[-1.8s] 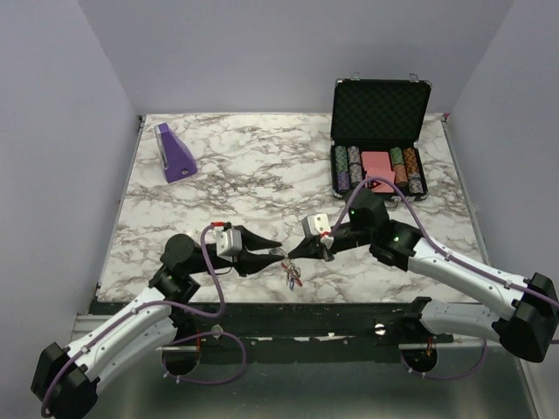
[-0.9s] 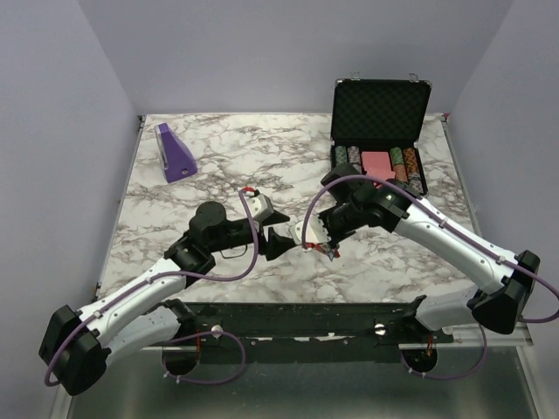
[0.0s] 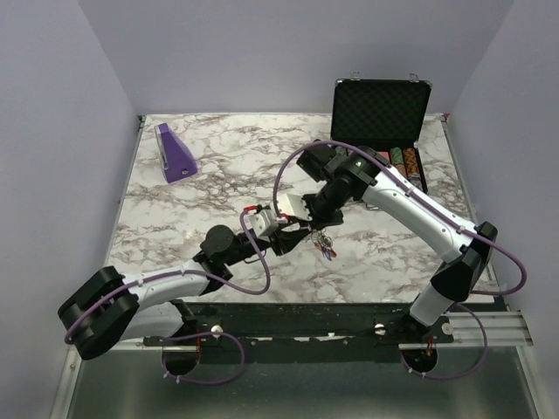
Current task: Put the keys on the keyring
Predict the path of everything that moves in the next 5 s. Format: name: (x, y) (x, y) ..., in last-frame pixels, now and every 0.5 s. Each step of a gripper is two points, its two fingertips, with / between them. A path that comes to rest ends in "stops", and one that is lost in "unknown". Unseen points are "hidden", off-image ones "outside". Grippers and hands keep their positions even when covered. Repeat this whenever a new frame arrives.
keyring with keys and red and blue tags: (323, 244) (317, 244) (313, 246) (312, 248) (312, 249) (304, 251) (298, 257) (292, 264) (287, 260) (283, 256) (281, 253)
robot's left gripper: (307, 218)/(313, 229) (305, 229)/(310, 241) (300, 225)/(304, 232) (305, 229)/(307, 234) (307, 232)/(307, 232) (293, 231)/(293, 231) (286, 245)/(286, 245) (288, 245)/(288, 245) (286, 243)/(286, 243) (279, 238)/(279, 238) (276, 237)/(276, 237)
robot's right gripper: (317, 229)/(317, 229) (312, 230)/(312, 230) (309, 231)/(309, 231) (308, 232)/(308, 232) (308, 232)/(308, 232) (308, 231)/(303, 216) (299, 236)/(291, 221) (292, 245)/(288, 236) (290, 242)/(289, 239) (291, 224)/(288, 215) (286, 236)/(283, 229)

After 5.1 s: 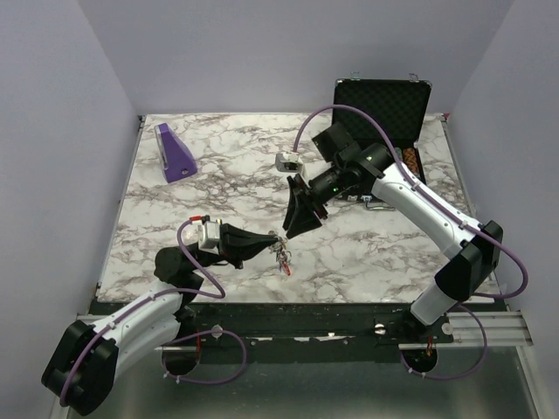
robot's right gripper: (287, 236)/(284, 228) (284, 238)/(282, 233) (283, 239)/(283, 237) (283, 239)/(283, 239) (279, 244)/(279, 244) (284, 245)/(281, 236) (287, 244)/(283, 234) (279, 242)/(277, 237) (277, 238)/(277, 238) stops

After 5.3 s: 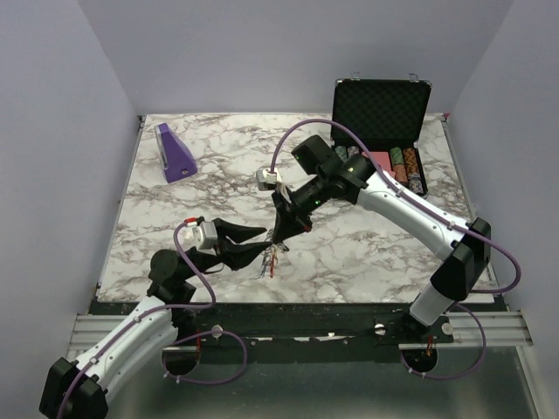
keyring with keys and red and blue tags: (272, 256) (275, 255) (281, 258) (282, 259) (282, 259) (282, 258) (280, 257) (280, 252) (280, 249) stops
robot's left gripper: (267, 229)/(271, 241) (265, 224)/(270, 237) (276, 235)/(278, 244) (280, 241)/(280, 243) (281, 245)/(281, 245) (277, 246)/(277, 246) (274, 243)/(274, 243) (274, 239)/(274, 239) (274, 235)/(274, 235) (276, 229)/(276, 229) (275, 228)/(275, 228)
robot's right gripper: (274, 240)/(274, 240) (279, 241)/(279, 241) (285, 244)/(285, 244) (285, 245)/(285, 245) (285, 245)/(285, 245) (283, 249)/(281, 241) (285, 238)/(283, 231) (282, 239)/(281, 234) (282, 237)/(282, 237) (281, 240)/(281, 240) (288, 241)/(285, 233)

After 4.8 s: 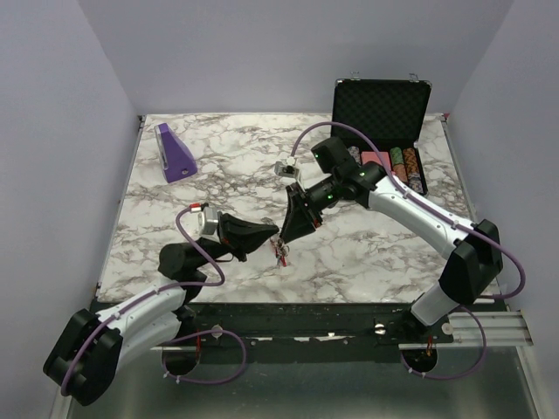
keyring with keys and red and blue tags: (279, 245) (278, 250) (277, 246) (278, 249) (278, 249) (282, 251) (292, 255) (295, 260) (295, 260) (294, 259) (291, 264)
robot's left gripper: (278, 227)/(278, 227) (274, 230)/(274, 230) (276, 229)/(276, 229) (276, 229)/(276, 229) (274, 228)/(274, 228) (265, 221)/(272, 238) (259, 221)/(273, 240) (279, 227)/(288, 242) (287, 236)/(292, 243) (289, 235)/(293, 241) (289, 238)/(294, 248)
robot's right gripper: (282, 241)/(281, 238) (292, 240)/(287, 228) (287, 232)/(283, 225) (280, 236)/(277, 231) (276, 232)/(276, 232) (280, 236)/(280, 236) (292, 242)/(292, 242) (294, 246)/(294, 246) stops

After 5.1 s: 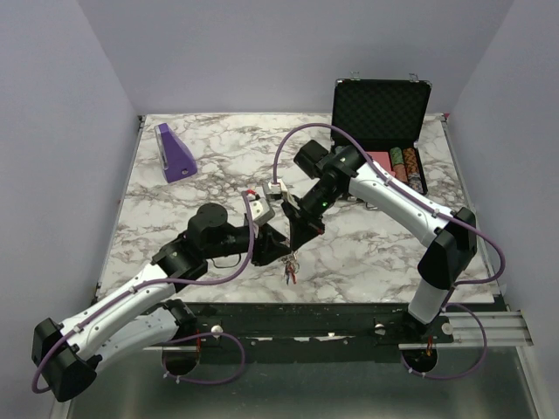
keyring with keys and red and blue tags: (291, 265) (292, 263) (295, 264) (294, 264) (291, 265) (287, 262) (287, 261) (287, 260) (286, 261) (282, 263) (277, 252)
robot's left gripper: (287, 239)/(292, 250) (284, 240)/(288, 251) (288, 243)/(290, 248) (290, 245)/(290, 246) (287, 245)/(287, 245) (279, 242)/(279, 242) (277, 240)/(277, 240) (279, 241)/(279, 241) (279, 242)/(279, 242) (278, 240)/(278, 240) (277, 236)/(277, 236)
robot's right gripper: (292, 248)/(292, 248) (292, 248)/(292, 248) (292, 248)/(292, 248) (292, 248)/(292, 248) (291, 250)/(289, 245) (290, 245)/(285, 232) (290, 239)/(288, 233) (287, 243)/(285, 238) (285, 243)/(284, 243) (283, 247)/(283, 247) (282, 252)/(280, 250)

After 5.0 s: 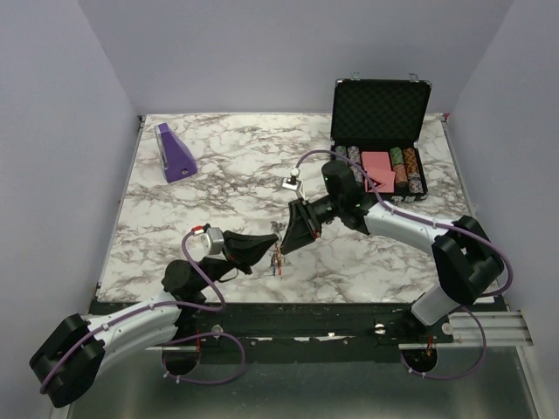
keyring with keys and red and blue tags: (277, 251) (276, 256) (274, 255) (279, 258) (278, 258) (276, 258) (282, 257) (287, 259) (291, 262) stops
robot's left gripper: (277, 236)/(277, 236) (270, 236)/(270, 236) (272, 239)/(272, 239) (274, 238)/(274, 238) (272, 237)/(272, 237) (273, 236)/(273, 236) (259, 233)/(269, 249) (268, 231)/(283, 252) (277, 235)/(287, 252) (282, 240)/(288, 250) (285, 243)/(288, 249)
robot's right gripper: (282, 251)/(280, 250) (284, 240)/(280, 231) (284, 245)/(279, 235) (278, 244)/(275, 238) (276, 242)/(274, 238) (274, 241)/(274, 241) (279, 242)/(279, 242) (288, 247)/(288, 247) stops

